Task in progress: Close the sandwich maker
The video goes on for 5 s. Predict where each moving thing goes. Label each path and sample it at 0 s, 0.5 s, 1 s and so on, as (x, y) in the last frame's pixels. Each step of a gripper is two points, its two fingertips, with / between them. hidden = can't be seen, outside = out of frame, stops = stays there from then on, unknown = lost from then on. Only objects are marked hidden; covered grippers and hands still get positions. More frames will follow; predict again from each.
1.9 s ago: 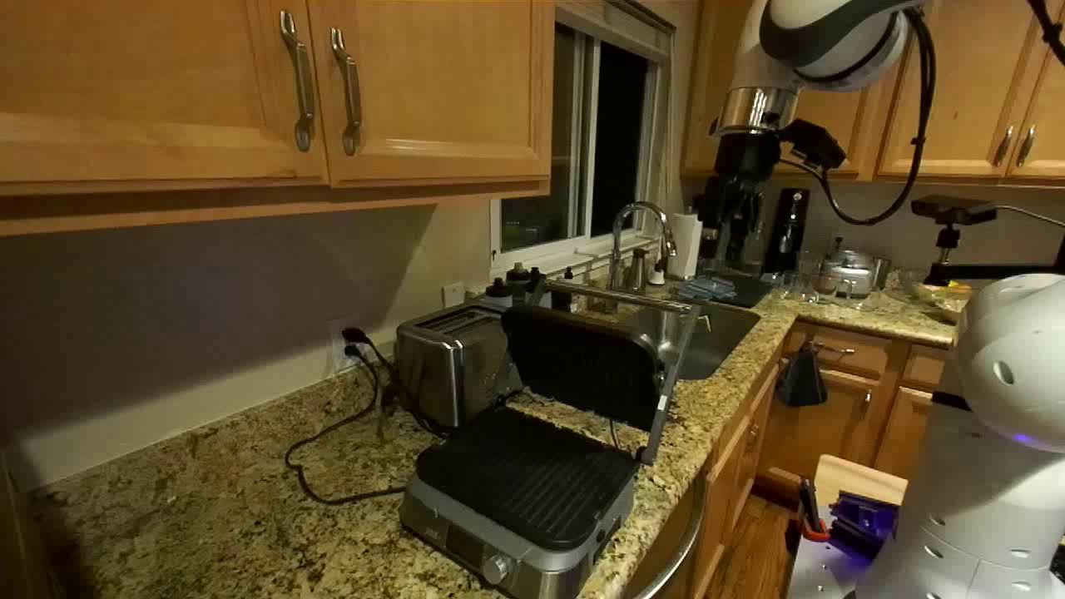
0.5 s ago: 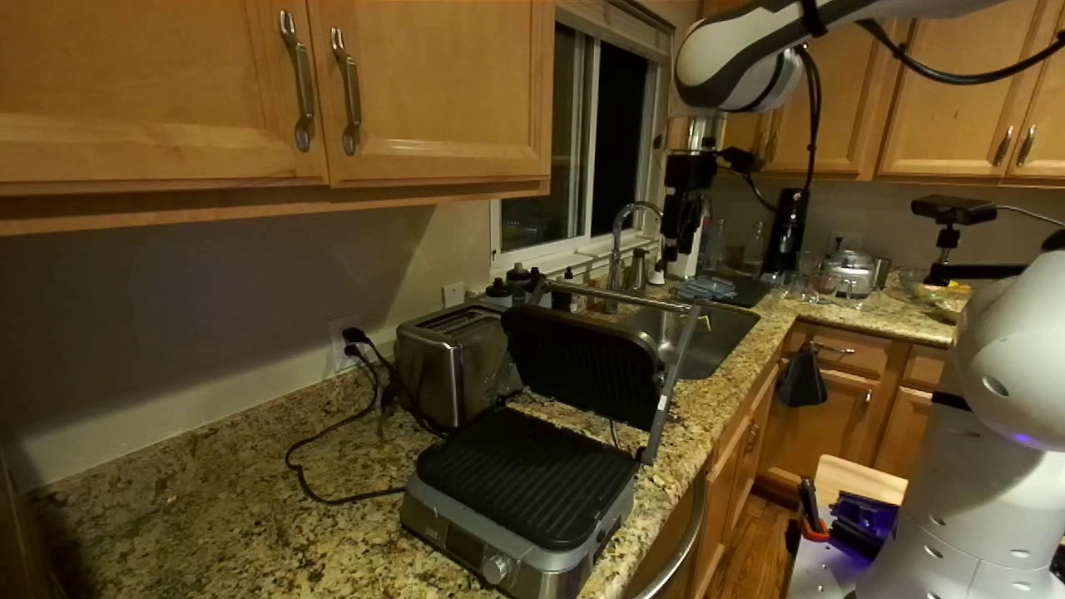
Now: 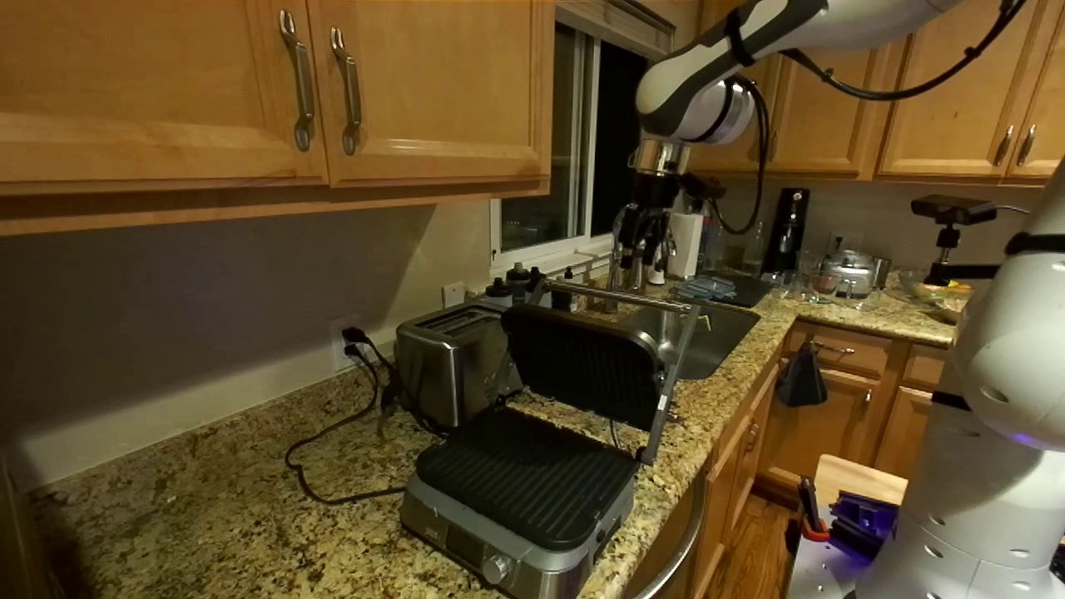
gripper: (647, 263)/(628, 268) (644, 263)/(624, 266) (634, 266)/(614, 270) (620, 282)/(602, 290) (617, 298)/(603, 307) (620, 311)/(610, 317) (608, 314)/(605, 315) (607, 315)/(605, 316) (607, 315)/(605, 316) (606, 314)/(604, 315) (588, 305)/(587, 306)

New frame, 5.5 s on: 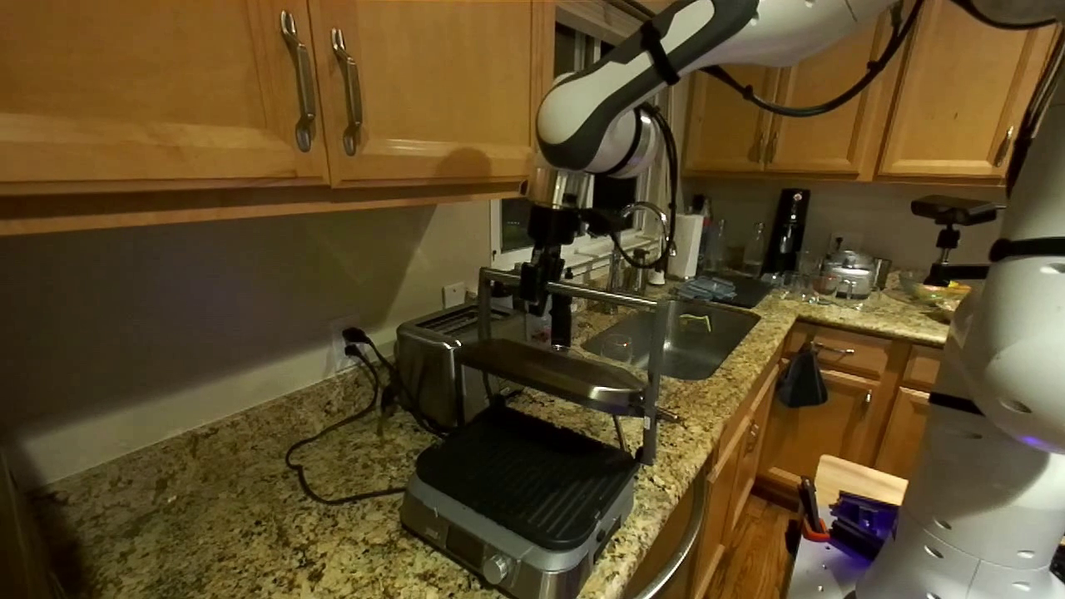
silver and black sandwich maker: (534, 453) (526, 461) (523, 471) (522, 479) stops
gripper: (539, 315)/(537, 316) (493, 363)/(491, 364) (467, 400)/(465, 402) (442, 430)/(440, 432) (426, 431)/(423, 432) (419, 438)/(416, 438) (421, 439)/(417, 439) (425, 433)/(415, 433) (440, 411)/(416, 413) (480, 356)/(457, 363) (532, 307)/(515, 320)

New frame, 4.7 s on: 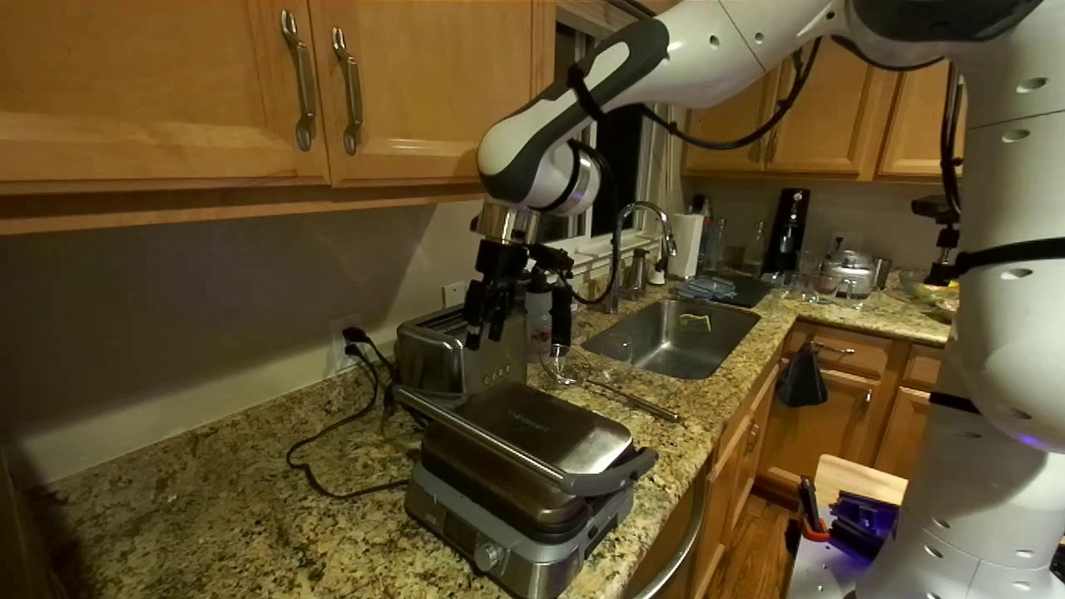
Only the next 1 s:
gripper: (496, 339)/(476, 347) (551, 296)/(533, 310) (587, 281)/(567, 294)

